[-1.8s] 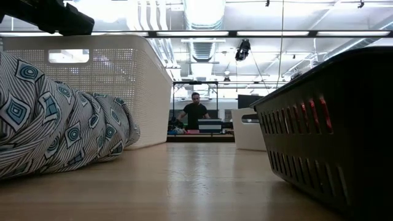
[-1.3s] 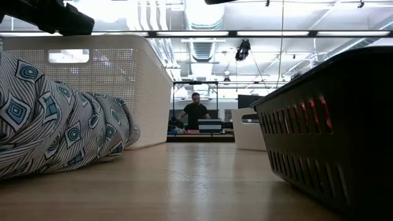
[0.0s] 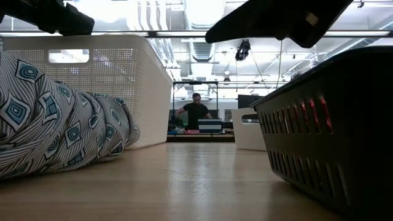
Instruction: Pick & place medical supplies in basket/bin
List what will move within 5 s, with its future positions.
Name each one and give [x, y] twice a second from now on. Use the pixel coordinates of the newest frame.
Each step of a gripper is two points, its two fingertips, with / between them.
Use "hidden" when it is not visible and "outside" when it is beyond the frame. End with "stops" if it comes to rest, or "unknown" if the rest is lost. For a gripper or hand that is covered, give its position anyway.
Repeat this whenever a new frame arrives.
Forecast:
white cloth with teal geometric pattern: [59, 123] [59, 123] [59, 123] [59, 123] [59, 123] [57, 124] [51, 128] [47, 128] [47, 128] [45, 127] [50, 123]
robot's right gripper: [205, 38]/outside [179, 15]/outside [157, 15]/outside [160, 19]/outside [121, 84]/[85, 37] [90, 125]/[61, 74] [53, 154]/[28, 97] [49, 141]/[32, 94] [55, 150]/[37, 102] [51, 155]/[39, 122] [44, 136]/[41, 127]

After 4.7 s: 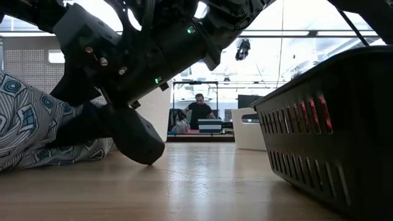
white cloth with teal geometric pattern: [44, 126] [54, 121] [64, 115] [74, 104] [86, 80] [122, 55] [159, 31] [173, 20] [158, 17] [146, 36] [135, 44]
robot's right gripper: [47, 145]/[40, 122] [43, 134]/[42, 130] [70, 135]/[68, 131] [95, 108]/[92, 104] [130, 56]/[127, 53] outside outside outside outside [156, 2]/[156, 1] [133, 29]/[134, 28]

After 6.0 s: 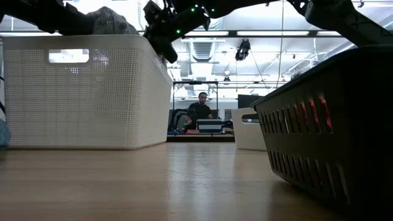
white cloth with teal geometric pattern: [114, 61] [102, 78] [99, 83] [99, 83] [99, 89] [97, 114] stops
robot's right gripper: [133, 50]/[132, 49] [134, 64]/[133, 62] [134, 63]/[132, 60] [134, 63]/[132, 60] [134, 65]/[130, 56] [135, 65]/[129, 54] [135, 48]/[131, 39] [160, 20]/[157, 16] [173, 27]/[172, 27] [176, 26]/[176, 26] [166, 16]/[166, 16]

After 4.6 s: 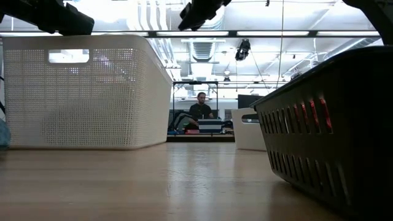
robot's right gripper: [180, 27]/[180, 27] [158, 6]/[158, 6] [154, 19]/[154, 19] [217, 18]/[217, 18] [266, 1]/[266, 1] [285, 32]/[285, 32] [305, 28]/[305, 28] [302, 39]/[302, 39] [301, 61]/[301, 61] stops

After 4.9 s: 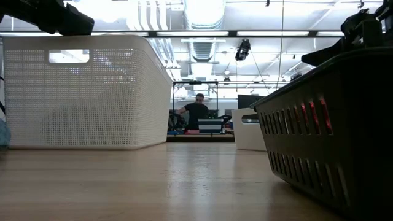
robot's left gripper: [90, 29]/[90, 29] [94, 31]/[94, 31] [103, 28]/[103, 28] [106, 13]/[106, 13] [56, 9]/[57, 8] outside outside outside outside outside outside

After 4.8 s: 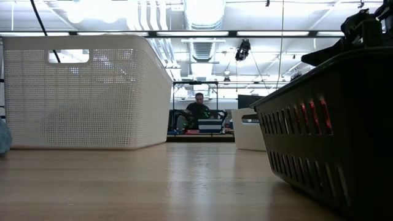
teal blue cloth: [4, 138] [4, 138] [14, 122] [25, 106] [48, 57] [71, 9] [101, 6] [101, 11] [98, 39] [96, 67] [93, 89]
robot's left gripper: outside outside outside outside [47, 34]/[48, 19] outside outside outside [102, 33]/[108, 31] [98, 72]/[105, 71] [86, 91]/[94, 92]

